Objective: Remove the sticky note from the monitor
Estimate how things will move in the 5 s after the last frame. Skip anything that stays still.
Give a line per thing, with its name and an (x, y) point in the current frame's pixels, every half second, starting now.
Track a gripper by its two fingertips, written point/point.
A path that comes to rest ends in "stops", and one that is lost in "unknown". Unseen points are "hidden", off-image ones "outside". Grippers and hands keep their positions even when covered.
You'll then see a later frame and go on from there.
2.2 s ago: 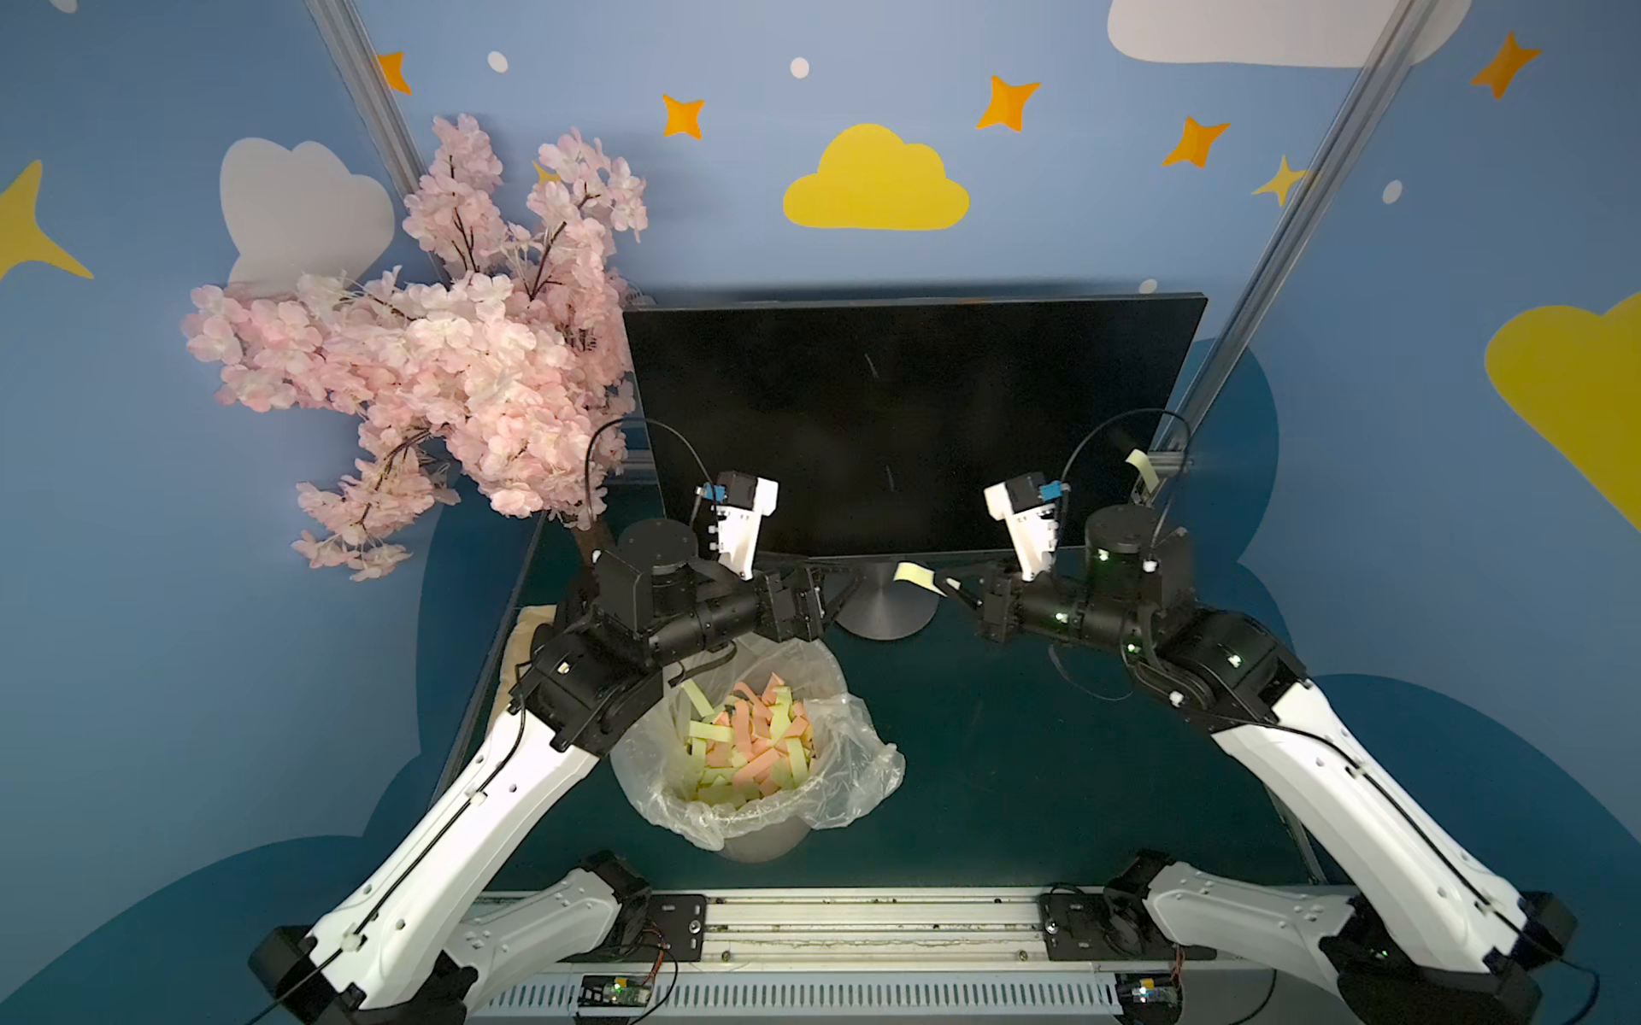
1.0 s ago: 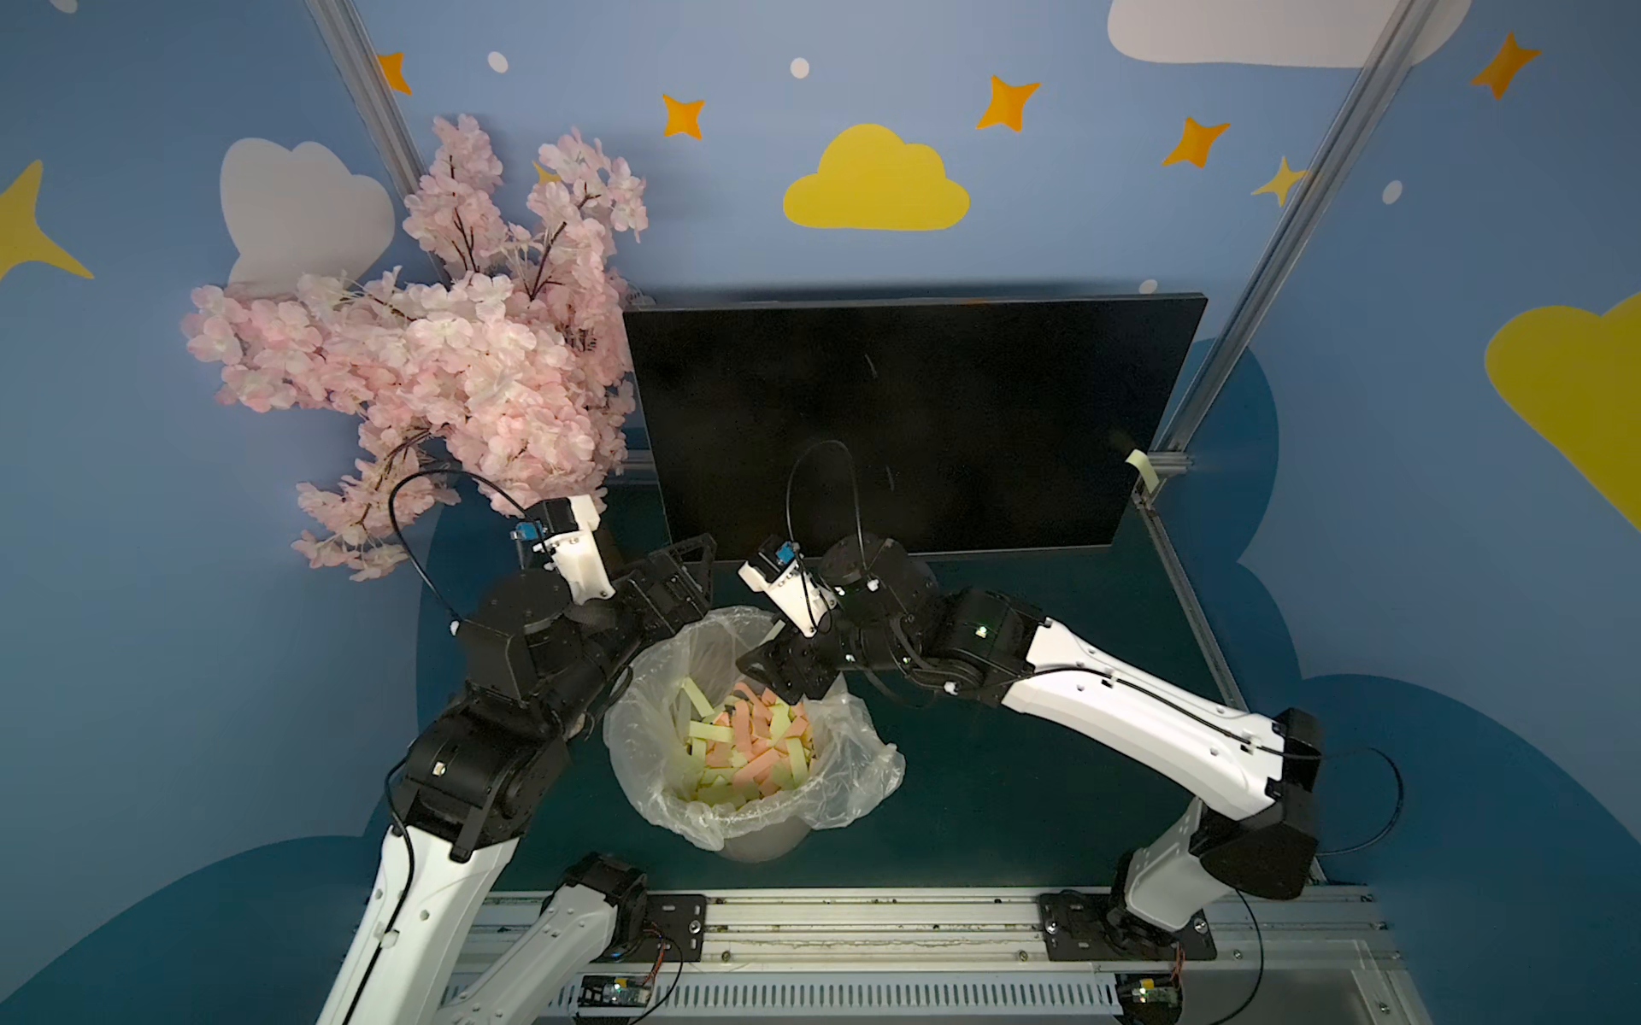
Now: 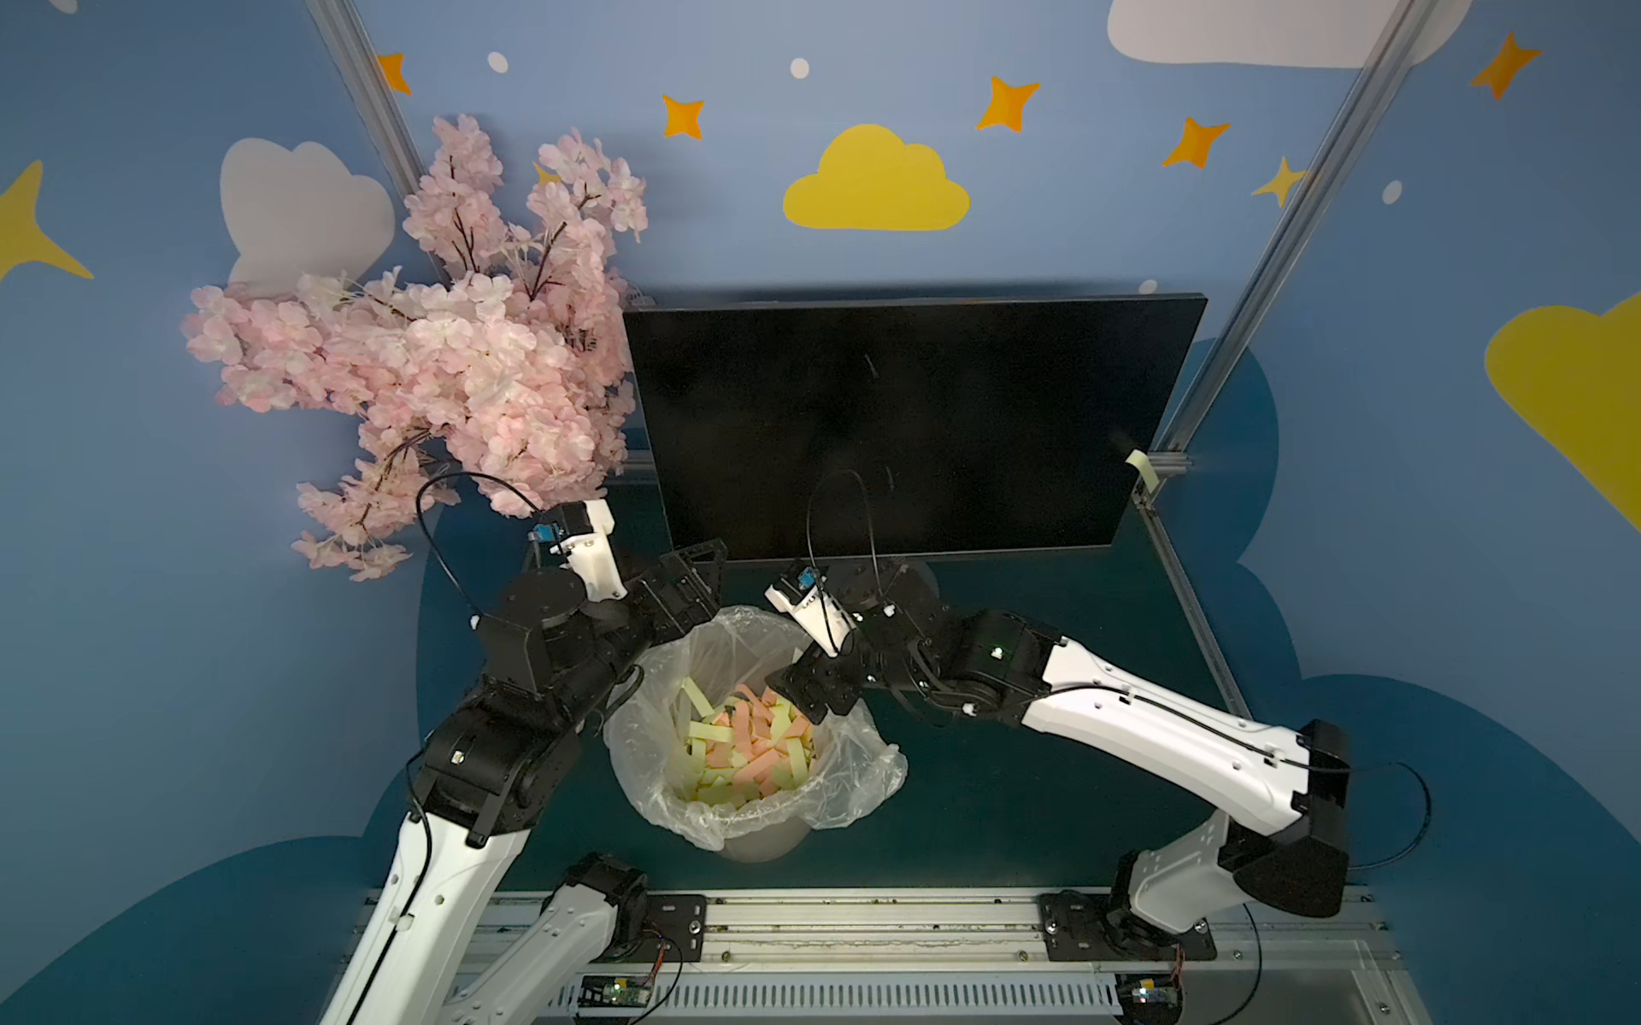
robot's left gripper: (663, 569)/(721, 545) (669, 565)/(725, 542) (739, 546)/(787, 534) (848, 548)/(895, 554) (940, 553)/(989, 569) (977, 548)/(1024, 565) (987, 551)/(1032, 570) (986, 550)/(1031, 568) stops
robot's right gripper: (770, 680)/(811, 629) (782, 663)/(825, 614) (865, 588)/(915, 558) (926, 558)/(978, 545) (1062, 519)/(1116, 531) (1211, 505)/(1252, 542) (1170, 474)/(1190, 501) (1151, 463)/(1177, 486) (1141, 456)/(1162, 474) (1138, 461)/(1152, 471) (1142, 476)/(1142, 476)

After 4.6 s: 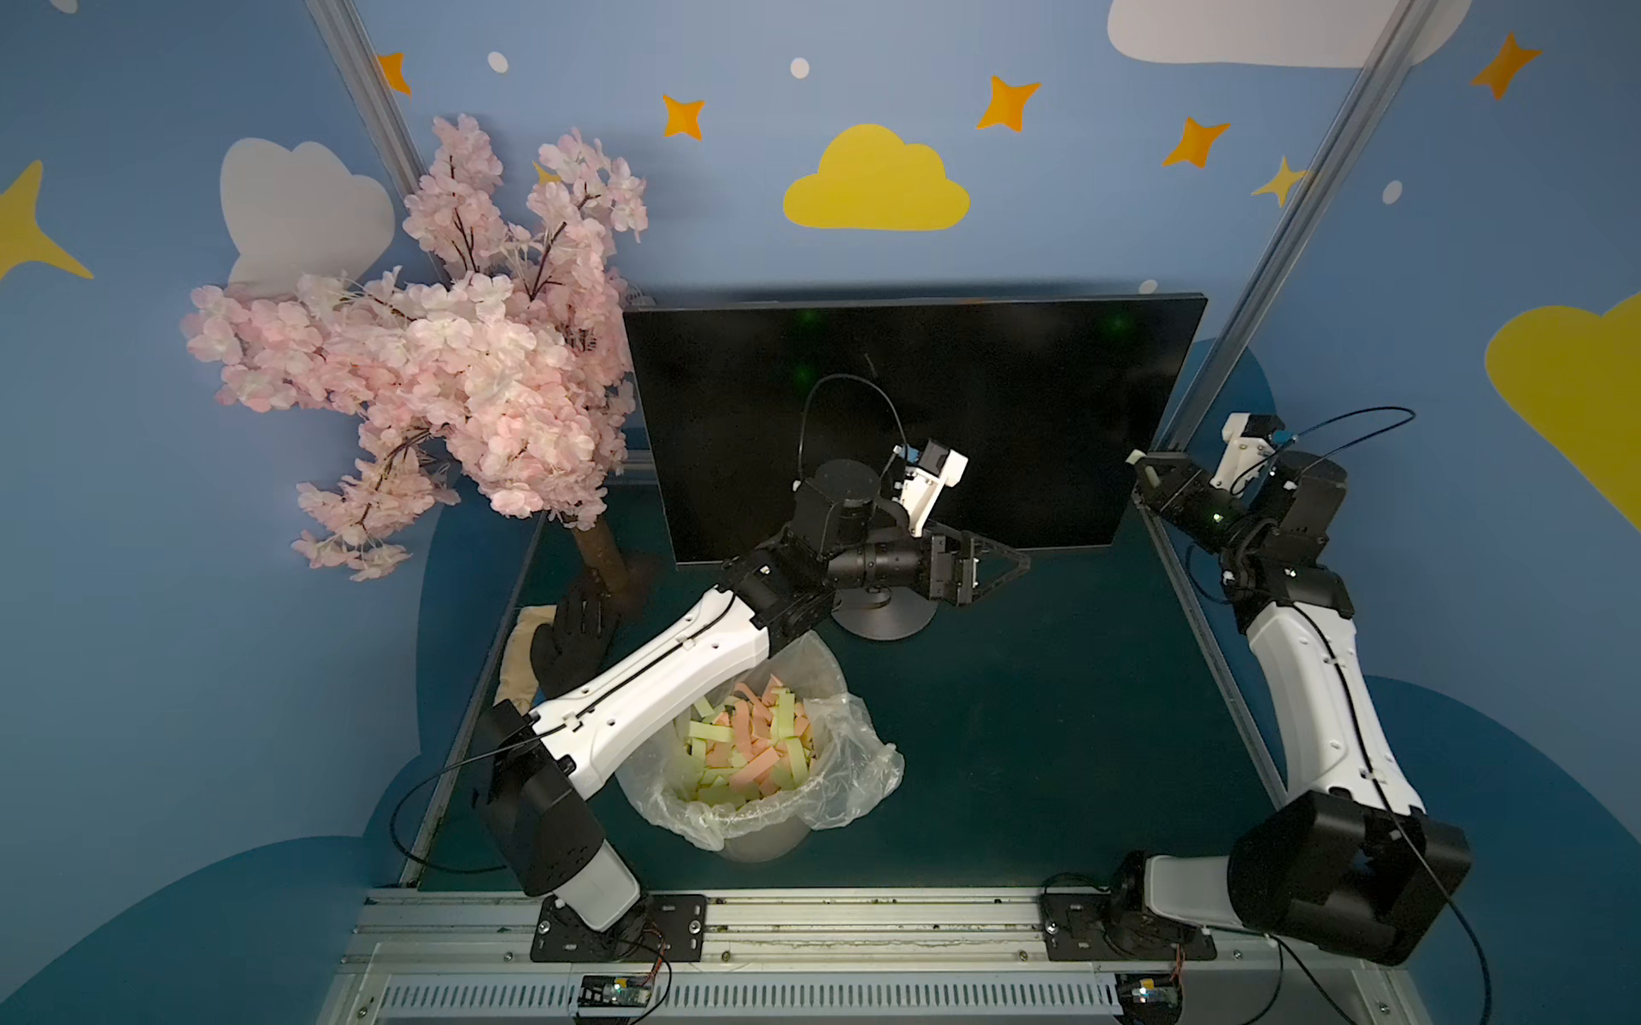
light green sticky note: (1141, 464) (1146, 476) (1116, 493) (1018, 519) (891, 569) (815, 621) (777, 656) (775, 632) (782, 640) (796, 633) (810, 619)
robot's left gripper: (982, 544)/(1026, 559) (981, 543)/(1025, 559) (965, 554)/(1009, 570) (889, 565)/(934, 582) (771, 569)/(825, 576) (675, 587)/(737, 571) (663, 596)/(724, 577) (663, 598)/(725, 579) (664, 598)/(725, 579) (665, 598)/(727, 579) (694, 616)/(752, 604)
robot's right gripper: (1140, 463)/(1149, 470) (1144, 477)/(1144, 477) (1126, 494)/(1126, 494) (1018, 519)/(1018, 519) (882, 567)/(882, 567) (799, 636)/(799, 636) (771, 668)/(779, 656) (746, 682)/(779, 632) (760, 691)/(794, 639) (766, 684)/(801, 631) (782, 673)/(813, 623)

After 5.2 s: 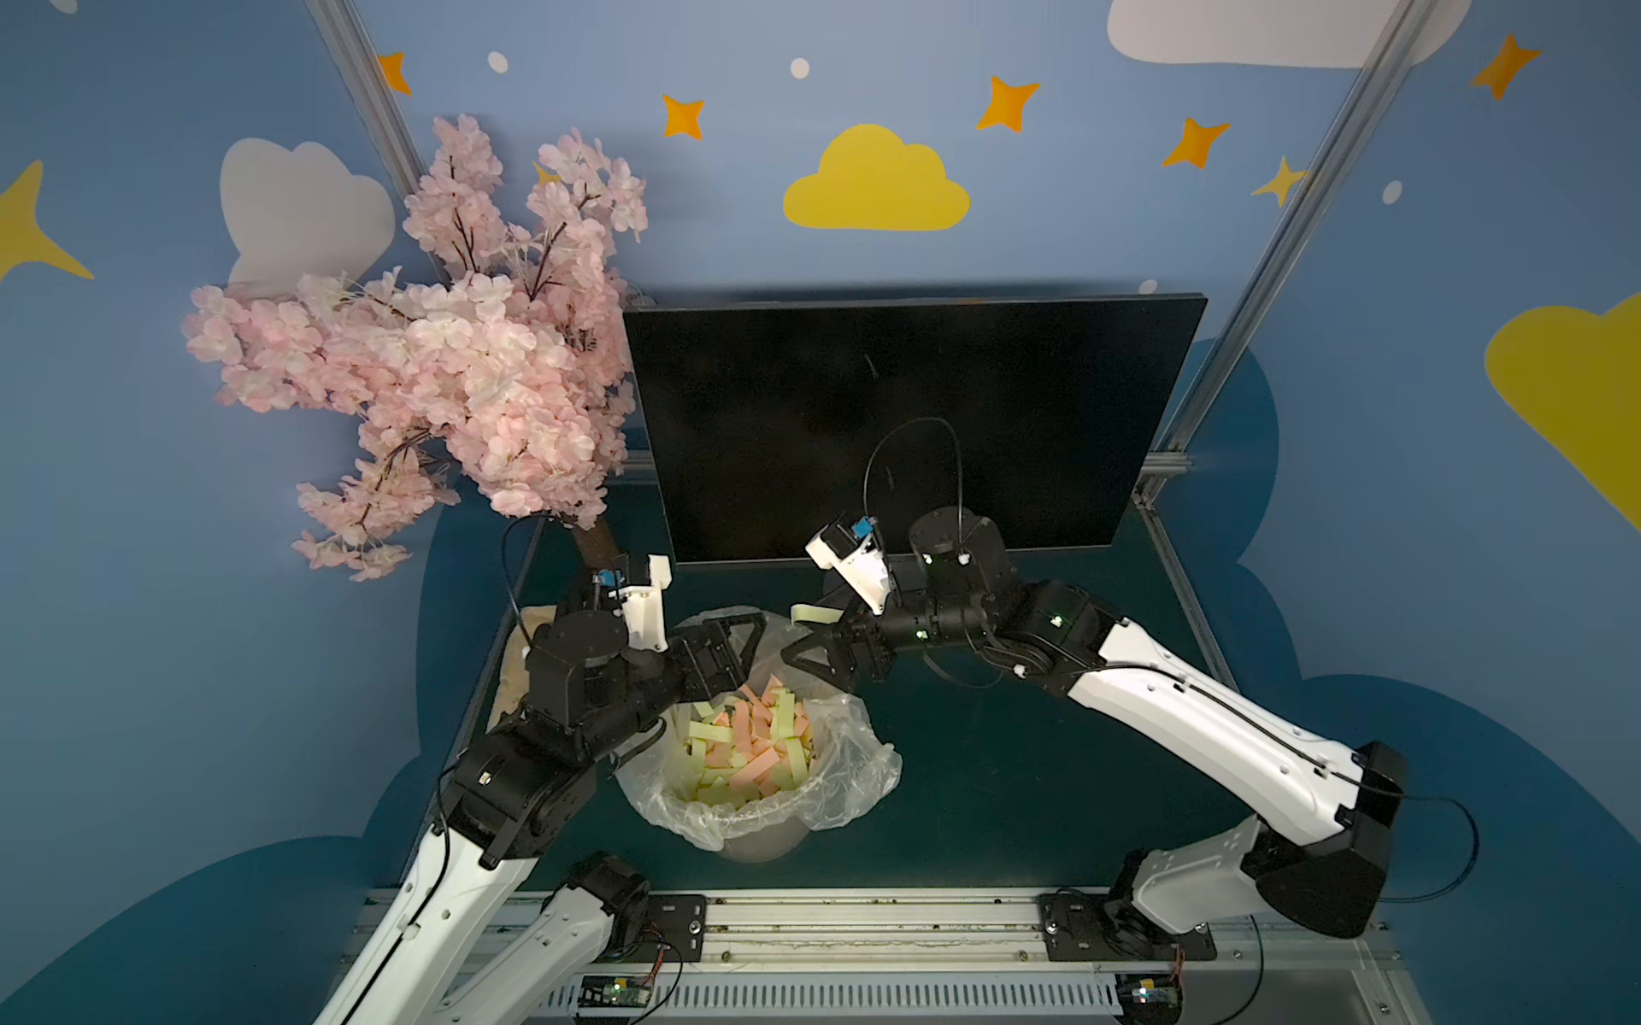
light green sticky note: (782, 717) (782, 717) (782, 717) (782, 717) (782, 717) (782, 717) (782, 717) (783, 715) (817, 692) (888, 670) (926, 666)
light green sticky note: (815, 612) (801, 618) (795, 620) (792, 617) (760, 645) (724, 707) (713, 737) (712, 733) (747, 704) (819, 669) (856, 657)
bin with clear plastic liner: (751, 738) (751, 738) (751, 738) (751, 738) (751, 738) (751, 738) (751, 738) (753, 735) (785, 708) (854, 679) (888, 670)
robot's left gripper: (709, 628)/(762, 619) (733, 640)/(777, 634) (748, 627)/(778, 623) (769, 618)/(770, 618) (737, 647)/(738, 647) (676, 688)/(745, 688) (687, 669)/(754, 671) (690, 632)/(754, 629) (695, 621)/(759, 618) stops
robot's right gripper: (784, 656)/(813, 612) (772, 654)/(796, 615) (761, 660)/(784, 622) (758, 659)/(782, 621) (792, 622)/(823, 592) (821, 608)/(857, 580) (802, 628)/(837, 592) (775, 647)/(805, 615) (800, 632)/(803, 628) (916, 597)/(920, 594) (922, 605)/(978, 582)

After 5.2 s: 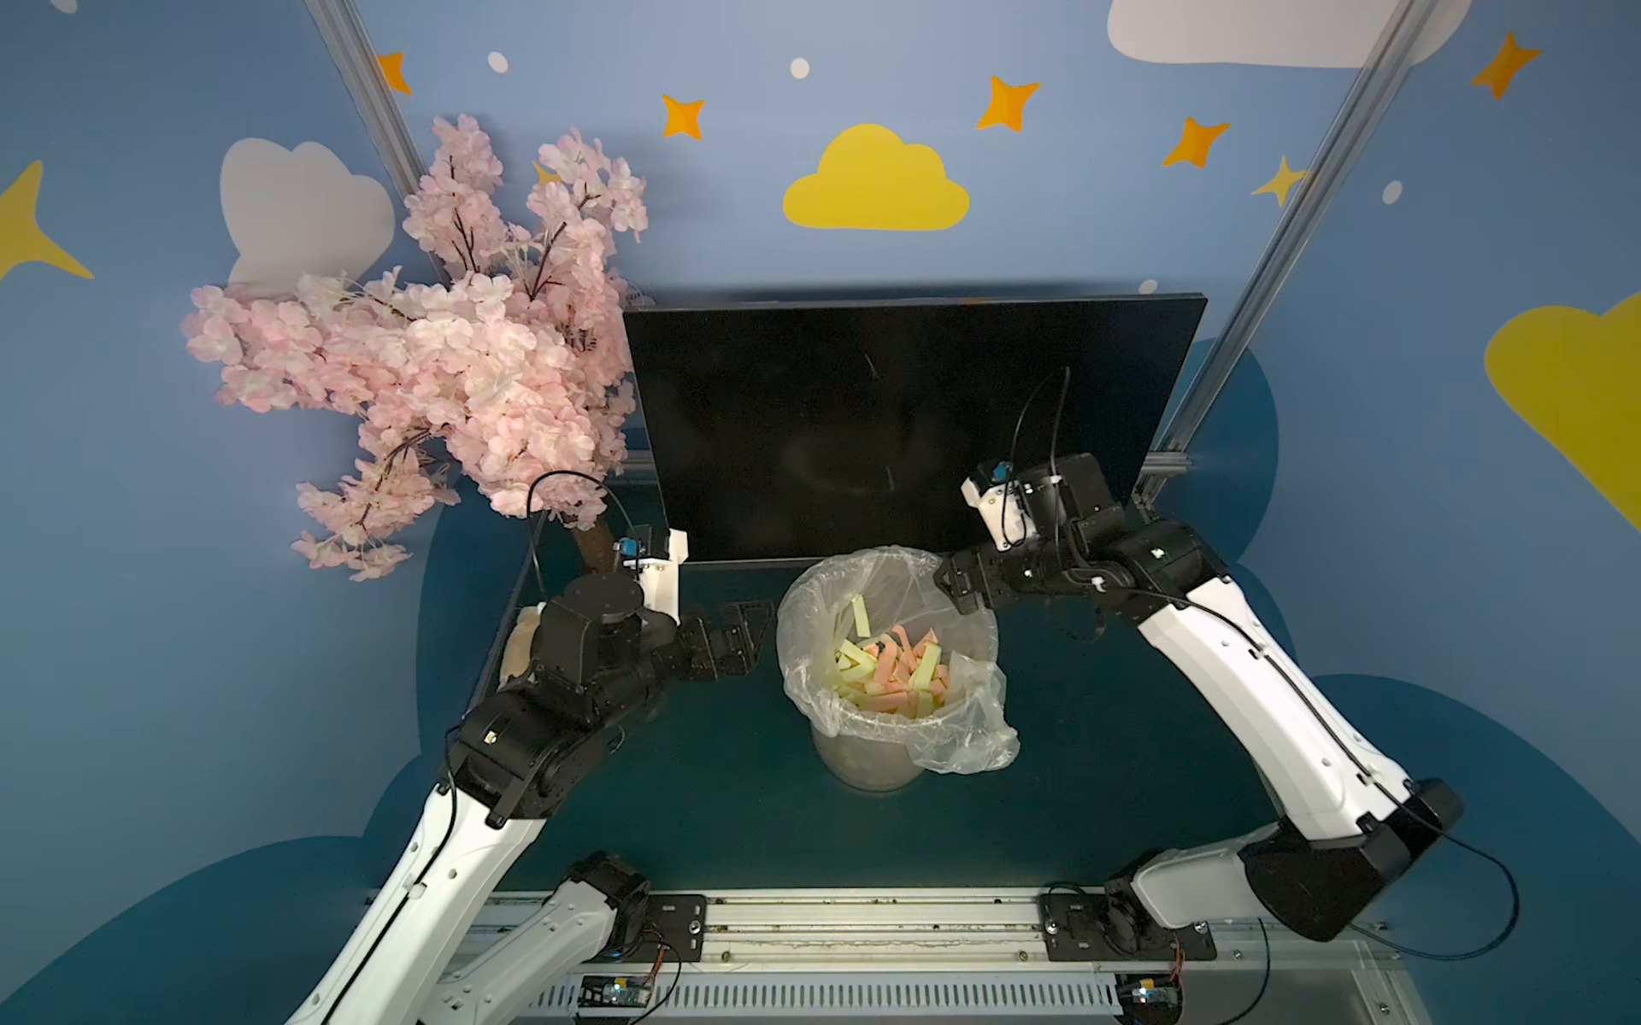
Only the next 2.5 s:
robot's left gripper: (702, 607)/(768, 605) (667, 554)/(740, 555) (645, 580)/(714, 581) (651, 601)/(715, 607) (652, 621)/(711, 629) (665, 617)/(722, 628)
robot's right gripper: (938, 579)/(998, 558) (1062, 527)/(1133, 528) (1144, 579)/(1214, 607) (1124, 603)/(1190, 626) (1068, 636)/(1128, 648) (1063, 621)/(1124, 629)

